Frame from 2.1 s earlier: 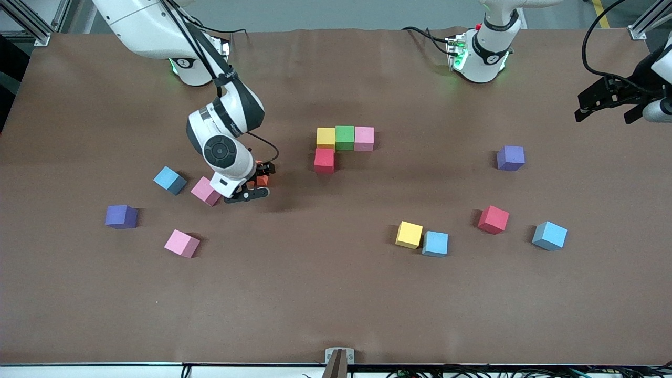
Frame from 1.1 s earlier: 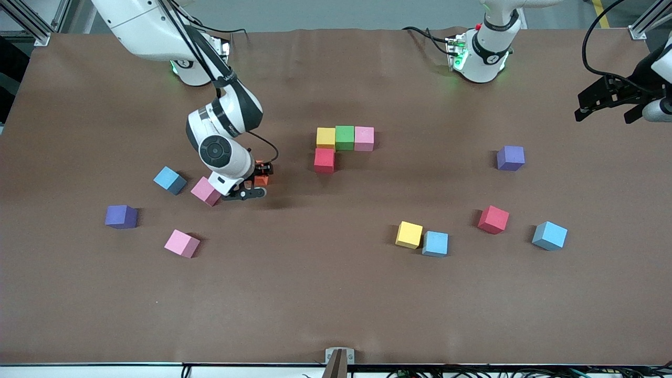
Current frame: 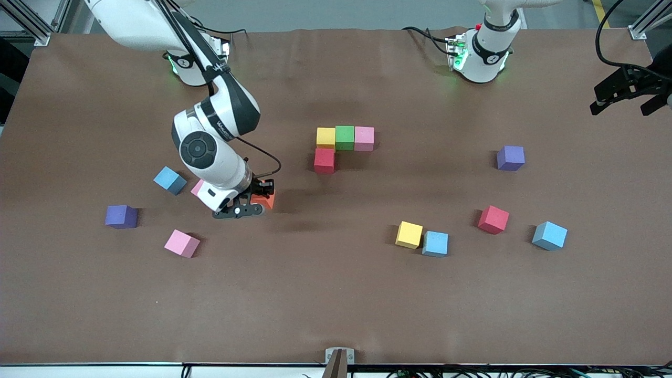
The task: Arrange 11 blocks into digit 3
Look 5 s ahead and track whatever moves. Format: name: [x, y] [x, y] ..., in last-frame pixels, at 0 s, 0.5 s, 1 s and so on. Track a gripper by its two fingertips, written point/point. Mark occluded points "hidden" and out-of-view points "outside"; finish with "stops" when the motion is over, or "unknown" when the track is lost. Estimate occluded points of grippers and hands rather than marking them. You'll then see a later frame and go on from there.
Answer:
orange block: [262, 196] [286, 207] [312, 200] [319, 193] [320, 189] [322, 183] [322, 179] stops
robot's left gripper: [593, 112]/[640, 112] [582, 117]/[629, 119] [583, 119]/[630, 120] [585, 119]/[632, 120] [587, 119]/[634, 119] [587, 119]/[634, 119] [587, 121]/[634, 122] [584, 129]/[630, 130] [545, 185]/[584, 187] [461, 234]/[495, 241] [402, 234]/[433, 242]
robot's right gripper: [251, 197]/[267, 195] [276, 207]/[291, 205] [303, 200]/[318, 199] [310, 192]/[325, 191] [312, 187]/[326, 187] [313, 183]/[328, 183] [314, 181]/[328, 180] [314, 180]/[329, 179] stops

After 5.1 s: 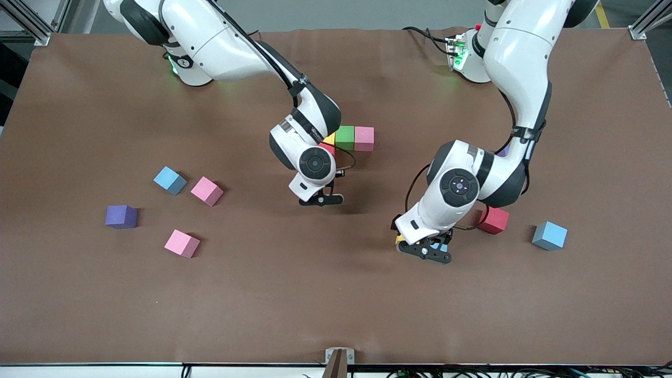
yellow block: [410, 235] [410, 235] [410, 235] [410, 235] hidden [379, 201] [360, 192] [353, 184] [350, 182] [346, 181] [343, 180]
robot's left gripper: [400, 234]/[431, 242] [396, 233]/[425, 241] [395, 234]/[422, 241] [398, 237]/[416, 241] [404, 221]/[421, 217] [382, 205]/[392, 192] [360, 198]/[361, 183] [356, 188]/[353, 173] [354, 186]/[353, 172] [350, 187]/[349, 173] [347, 184]/[346, 170]
robot's right gripper: [315, 175]/[329, 174] [315, 176]/[329, 175] [315, 176]/[329, 175] [308, 177]/[335, 174] [308, 177]/[335, 174] [298, 179]/[327, 178] [223, 210]/[253, 217] [180, 220]/[207, 233] [179, 209]/[202, 222] [181, 188]/[202, 204] [185, 185]/[205, 201]

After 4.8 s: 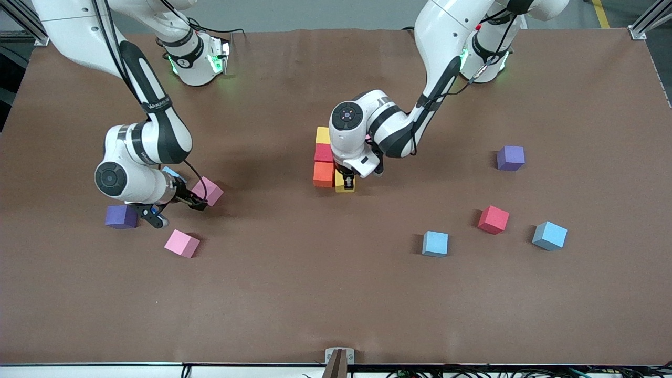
pink block: [207, 191] [207, 191] [207, 191] [207, 191] [207, 191] [207, 191] [209, 194] [214, 210] [257, 217] [297, 220] [308, 216]
robot's left gripper: [348, 186]/[347, 172] [346, 183]/[345, 169] [345, 182]/[344, 168] [344, 186]/[344, 161] [347, 182]/[347, 157] [386, 216]/[390, 188] [428, 253]/[445, 229] [427, 255]/[455, 244] [424, 251]/[454, 251] [422, 249]/[451, 251] [426, 252]/[444, 252]
robot's right gripper: [183, 185]/[204, 202] [186, 184]/[206, 201] [190, 183]/[209, 199] [190, 182]/[210, 199] [194, 181]/[214, 196] [196, 181]/[215, 196] [200, 185]/[213, 194] [200, 204]/[213, 210] [251, 212]/[266, 214] [286, 217]/[302, 217] [299, 212]/[314, 211]

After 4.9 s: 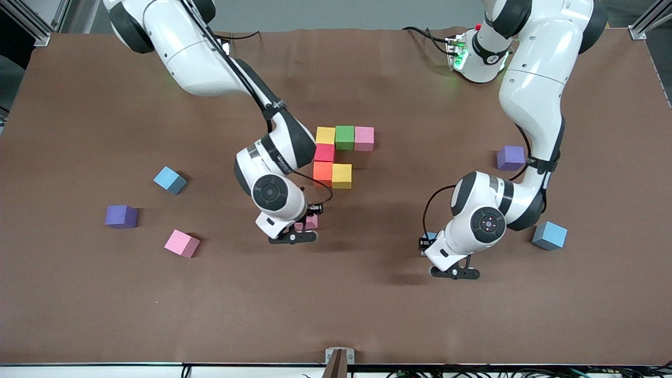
pink block: [307, 217] [313, 211] [318, 203] [320, 200] [321, 198] [321, 195] stops
light blue block: [435, 244] [433, 238] [419, 217] [393, 204] [376, 192] [368, 184] [366, 180] [365, 178] stops
robot's left gripper: [425, 250]/[443, 251] [430, 251]/[446, 246] [421, 226]/[429, 212] [397, 214]/[397, 198] [379, 197]/[377, 183] [374, 190]/[371, 176] [372, 186]/[369, 172] [371, 185]/[369, 172] stops
robot's right gripper: [296, 213]/[311, 212] [305, 206]/[319, 206] [307, 199]/[321, 199] [311, 195]/[325, 195] [312, 194]/[326, 194] stops

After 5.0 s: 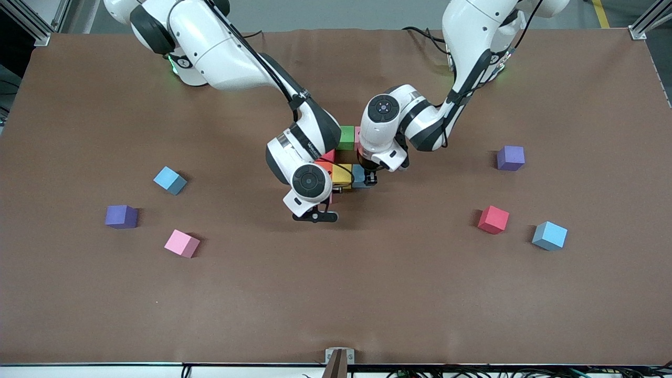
robot's left gripper: [367, 182]/[365, 169] [367, 182]/[365, 169] [367, 182]/[365, 169] [366, 183]/[365, 169] [367, 183]/[365, 169] [366, 183]/[364, 170] [367, 188]/[364, 164] [367, 189]/[364, 164] [387, 191]/[388, 163] [441, 219]/[449, 189] [498, 236]/[513, 209]
robot's right gripper: [313, 189]/[327, 189] [313, 189]/[327, 189] [313, 189]/[327, 189] [309, 188]/[331, 189] [304, 188]/[332, 190] [245, 217]/[274, 227] [160, 241]/[184, 259] [159, 237]/[183, 251] [162, 236]/[187, 249] [164, 234]/[188, 246] [172, 237]/[187, 243]

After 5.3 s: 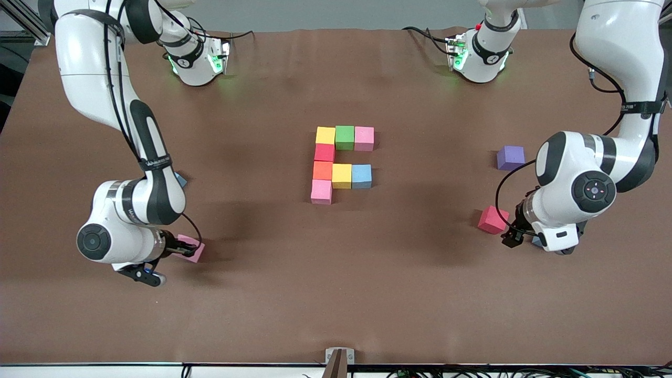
pink block: [188, 248] [244, 252] [288, 236] [308, 225] [316, 219] [318, 215] [320, 212] stops
red block: [494, 219] [494, 219] [494, 219] [494, 225] [491, 233] [487, 231] [486, 226] [489, 222] [487, 220] [484, 218] [480, 216]
robot's left gripper: [505, 237]/[519, 210] [503, 235]/[514, 210] [498, 232]/[508, 207] [496, 230]/[502, 214] [495, 244]/[501, 230] [489, 240]/[497, 225] [493, 235]/[501, 220] [495, 232]/[503, 217] [493, 231]/[501, 215] [489, 228]/[497, 213] [480, 226]/[488, 211]
robot's right gripper: [177, 242]/[191, 247] [233, 245]/[250, 246] [277, 231]/[292, 231] [299, 219]/[313, 219] [307, 213]/[321, 212] [307, 211]/[321, 210] [309, 208]/[323, 206] [310, 208]/[324, 206] [311, 207]/[326, 205] stops

